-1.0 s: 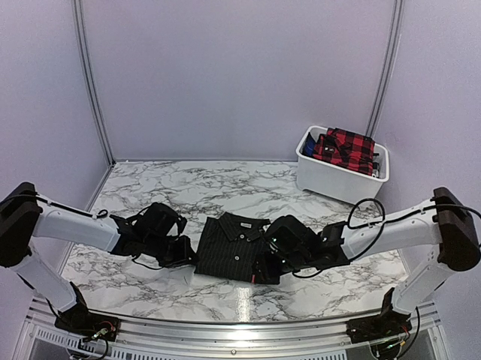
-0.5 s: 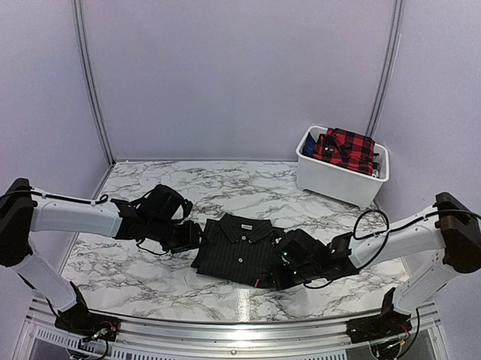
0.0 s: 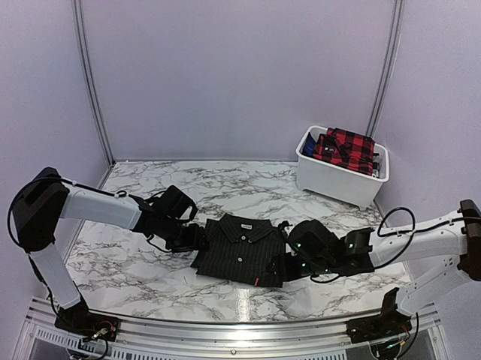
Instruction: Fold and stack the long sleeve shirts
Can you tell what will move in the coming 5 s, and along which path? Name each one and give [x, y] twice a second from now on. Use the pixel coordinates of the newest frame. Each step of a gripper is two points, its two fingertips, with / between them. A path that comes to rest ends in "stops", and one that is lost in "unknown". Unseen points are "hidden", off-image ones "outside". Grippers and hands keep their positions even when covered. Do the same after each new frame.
folded black pinstriped shirt: [241, 251] [241, 251] [239, 250] [220, 244] [187, 240] [155, 237] [142, 236] [136, 236] [129, 237] [120, 240] [111, 242]
robot's left gripper: [194, 249]/[209, 247] [203, 247]/[212, 246] [209, 246]/[209, 246] [188, 239]/[188, 239] [161, 231]/[161, 231] [127, 238]/[127, 238] [97, 233]/[106, 233] [125, 212]/[139, 209] [142, 236]/[155, 232] [119, 241]/[131, 236] [117, 242]/[131, 236]
robot's right gripper: [267, 269]/[284, 265] [281, 241]/[300, 239] [288, 232]/[307, 231] [290, 229]/[309, 228] [291, 227]/[310, 227] [290, 230]/[310, 230] [284, 234]/[303, 233] [280, 237]/[299, 235] stops

